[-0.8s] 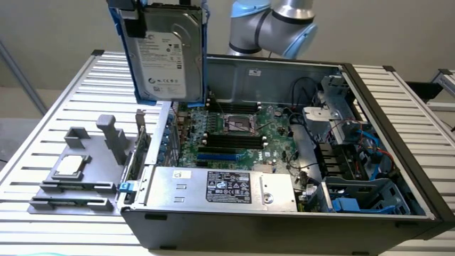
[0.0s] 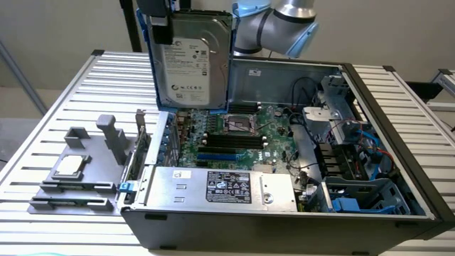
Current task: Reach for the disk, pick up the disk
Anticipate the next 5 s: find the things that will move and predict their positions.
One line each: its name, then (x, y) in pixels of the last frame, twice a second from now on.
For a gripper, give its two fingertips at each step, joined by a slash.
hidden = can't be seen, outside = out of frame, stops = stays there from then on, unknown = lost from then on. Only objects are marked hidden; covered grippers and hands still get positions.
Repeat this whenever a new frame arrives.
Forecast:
hard disk in blue caddy: (191, 62) (208, 66) (225, 70) (241, 73) (264, 79) (286, 84) (303, 88) (326, 95) (347, 100) (364, 104) (387, 111)
black robot gripper: (164, 43)/(165, 38) (182, 48)/(183, 42) (200, 52)/(201, 46) (217, 56)/(217, 50) (242, 62)/(242, 55) (265, 67)/(264, 60) (284, 71)/(283, 65) (309, 78)/(306, 70) (333, 83)/(329, 76) (352, 88)/(348, 81) (379, 95)/(374, 88)

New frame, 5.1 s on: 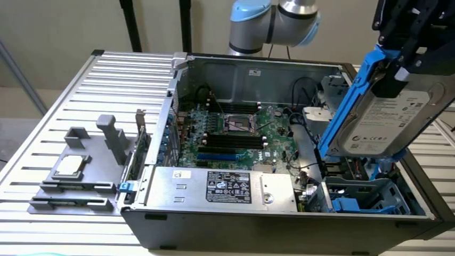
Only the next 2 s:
hard disk in blue caddy: (391, 112) (408, 117) (421, 121) (425, 122) (429, 124)
black robot gripper: (384, 97)/(379, 90) (405, 102)/(399, 94) (420, 105)/(414, 98) (425, 107)/(419, 100) (429, 109)/(423, 102)

